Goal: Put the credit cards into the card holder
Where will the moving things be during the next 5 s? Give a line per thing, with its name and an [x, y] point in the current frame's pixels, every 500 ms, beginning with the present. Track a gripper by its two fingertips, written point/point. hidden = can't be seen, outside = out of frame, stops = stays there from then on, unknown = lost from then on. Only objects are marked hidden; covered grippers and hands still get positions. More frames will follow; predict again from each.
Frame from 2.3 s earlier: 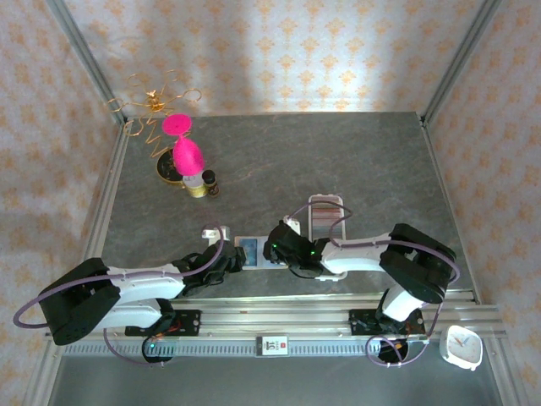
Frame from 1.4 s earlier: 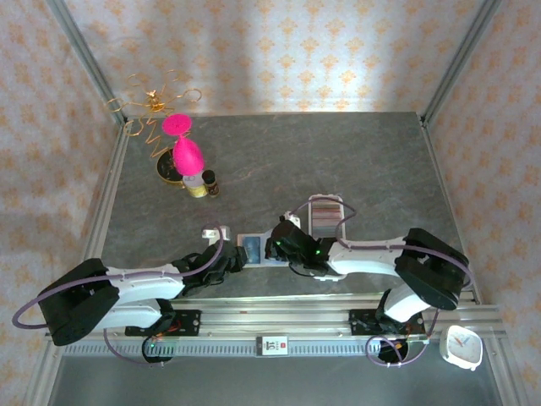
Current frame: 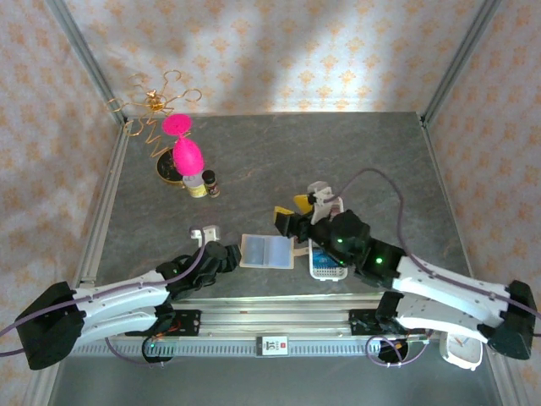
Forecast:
robot's right gripper: [276, 208]/[294, 199] [313, 243]/[330, 211] [329, 254]/[334, 224] [326, 260]/[326, 229] [326, 257]/[324, 229] [326, 252]/[325, 231] [326, 251]/[325, 239] [326, 250]/[326, 242] [327, 246]/[327, 242] [329, 245]/[329, 245] [324, 249]/[324, 249]

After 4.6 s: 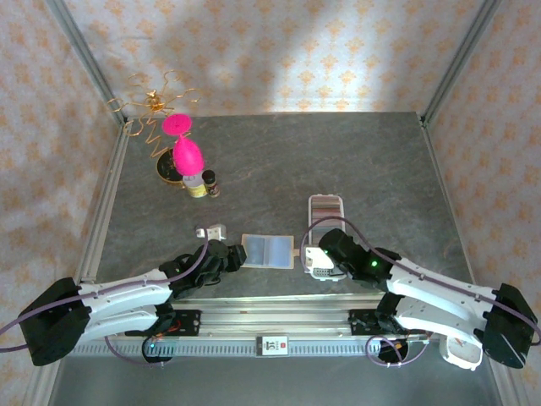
blue credit card: hidden hidden [289, 217] [283, 228] [277, 238] [271, 249] [272, 246] [272, 244] [272, 245] stops
robot's right gripper: [329, 246]/[329, 246] [320, 247]/[320, 246] [296, 217]/[296, 217] [280, 231]/[280, 231] [278, 243]/[278, 243] [277, 247]/[277, 247] [276, 242]/[276, 242] [278, 242]/[278, 243] [278, 244]/[278, 244] stops

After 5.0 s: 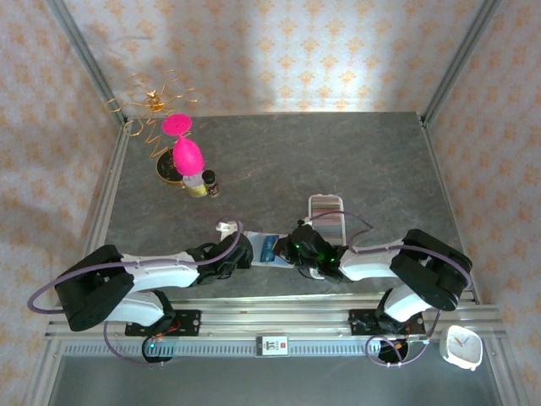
beige card holder with clear sleeves: [269, 250] [267, 250] [264, 249] [264, 250] [260, 249] stops
blue credit card: [270, 249] [267, 249] [263, 250] [261, 250] [257, 249] [256, 249] [258, 248] [257, 248] [251, 249] [248, 250] [246, 251]
robot's left gripper: [243, 251]/[249, 250] [240, 253]/[249, 253] [233, 254]/[247, 253] [231, 252]/[243, 250] [229, 248]/[240, 246] stops
robot's right gripper: [275, 246]/[276, 246] [272, 247]/[272, 247] [268, 247]/[270, 248] [269, 249]/[271, 250] [264, 247]/[265, 247] [265, 248]/[265, 248] [267, 247]/[267, 247] [265, 247]/[265, 247] [261, 247]/[262, 247] [257, 248]/[257, 248] [254, 249]/[254, 249]

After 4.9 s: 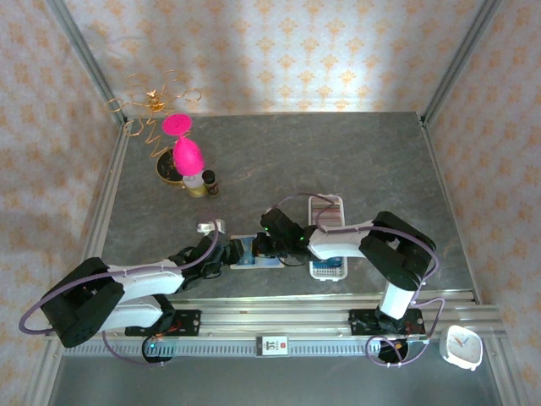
robot's right gripper: [254, 248]/[254, 248] [254, 249]/[254, 249] [252, 249]/[254, 249] [252, 248]/[255, 249] [262, 241]/[269, 242] [266, 245]/[277, 246] [265, 249]/[276, 250] [259, 249]/[269, 251] [251, 245]/[261, 248] [248, 246]/[258, 249] [241, 243]/[252, 247]

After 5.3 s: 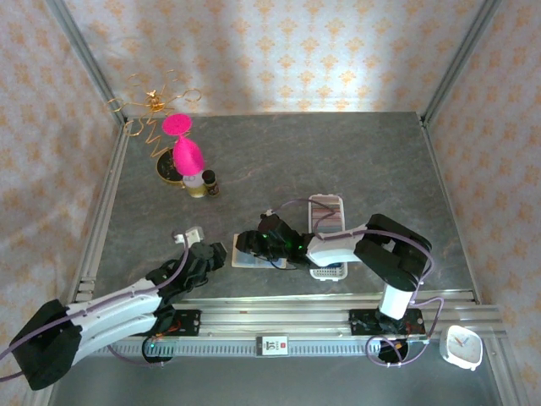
robot's left gripper: [216, 249]/[221, 246] [217, 251]/[229, 246] [225, 251]/[239, 247] [229, 249]/[243, 245] stops
robot's right gripper: [238, 243]/[251, 248] [250, 217]/[266, 215] [304, 237]/[327, 206] [323, 258]/[327, 226] [326, 261]/[325, 230] [326, 255]/[324, 231] [326, 253]/[325, 236] [326, 249]/[325, 237] [326, 246]/[326, 238] [327, 243]/[327, 240] [329, 249]/[329, 249]

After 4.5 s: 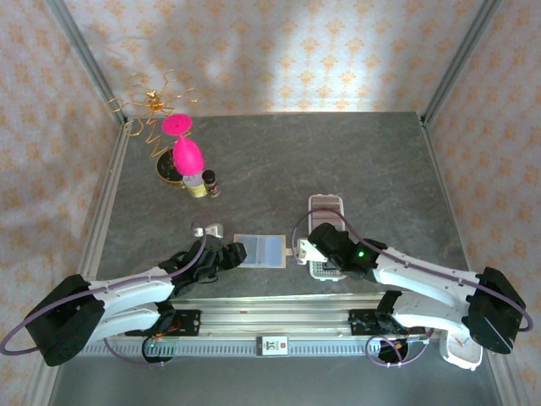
blue credit card: hidden hidden hidden [284, 226] [273, 240] [266, 250] [266, 247] [266, 244] [268, 241] [269, 241] [266, 245]
robot's right gripper: [327, 243]/[327, 240] [329, 249]/[329, 249] [314, 241]/[314, 241] [289, 223]/[289, 223] [278, 240]/[278, 240] [271, 249]/[271, 250] [271, 247]/[271, 247] [270, 243]/[270, 244] [273, 240]/[273, 240] [275, 239]/[275, 239] [269, 245]/[270, 245]

